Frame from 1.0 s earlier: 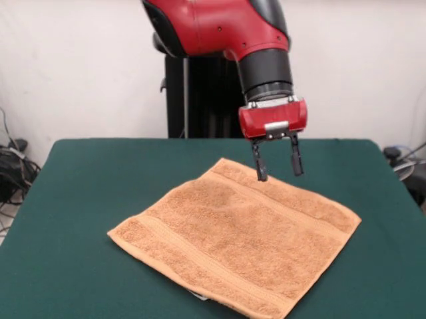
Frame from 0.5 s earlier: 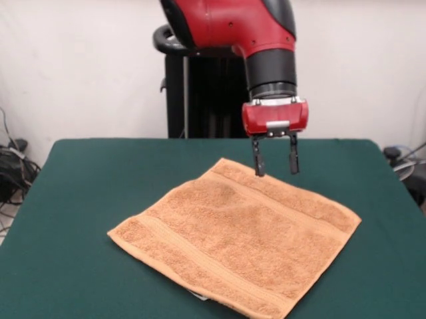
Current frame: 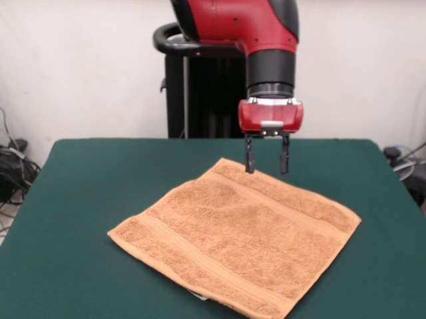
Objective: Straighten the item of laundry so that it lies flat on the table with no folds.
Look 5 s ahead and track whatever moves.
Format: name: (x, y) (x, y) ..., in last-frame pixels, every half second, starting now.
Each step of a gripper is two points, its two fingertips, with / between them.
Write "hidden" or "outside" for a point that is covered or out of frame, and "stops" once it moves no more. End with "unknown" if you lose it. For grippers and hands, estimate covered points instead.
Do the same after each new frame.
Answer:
gripper: (282, 171)/(259, 171) (271, 174)/(249, 173) (266, 179)/(245, 177) (272, 186)/(251, 184) (272, 192)/(253, 191) (272, 194)/(253, 192) (272, 193)/(253, 191) (270, 189)/(251, 187) (265, 179)/(247, 177) (263, 176)/(245, 174) (263, 176)/(246, 174)

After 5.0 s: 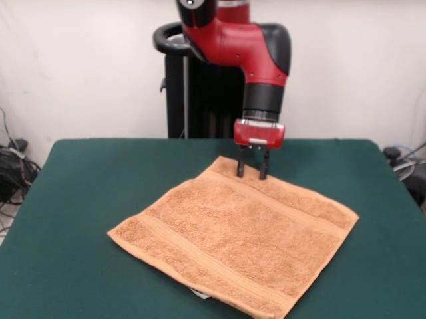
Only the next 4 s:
gripper: (262, 176)/(246, 174) (255, 175)/(255, 175) stops

